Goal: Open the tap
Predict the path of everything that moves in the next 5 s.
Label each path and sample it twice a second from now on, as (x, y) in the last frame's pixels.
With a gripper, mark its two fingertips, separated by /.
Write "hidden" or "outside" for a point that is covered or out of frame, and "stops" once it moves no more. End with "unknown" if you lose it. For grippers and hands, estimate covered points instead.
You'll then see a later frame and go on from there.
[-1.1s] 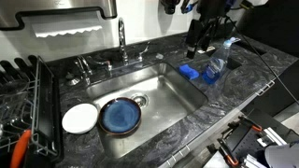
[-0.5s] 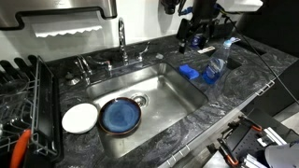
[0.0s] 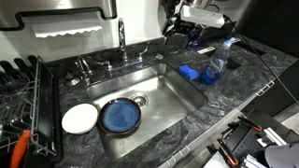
black robot gripper: (165, 44)/(186, 48) (159, 36)/(177, 44) (157, 36)/(172, 45) (155, 38)/(169, 47) (151, 39)/(164, 47) (148, 41)/(161, 48) (147, 43)/(159, 50) (149, 44)/(159, 52) (153, 45)/(163, 53) stops

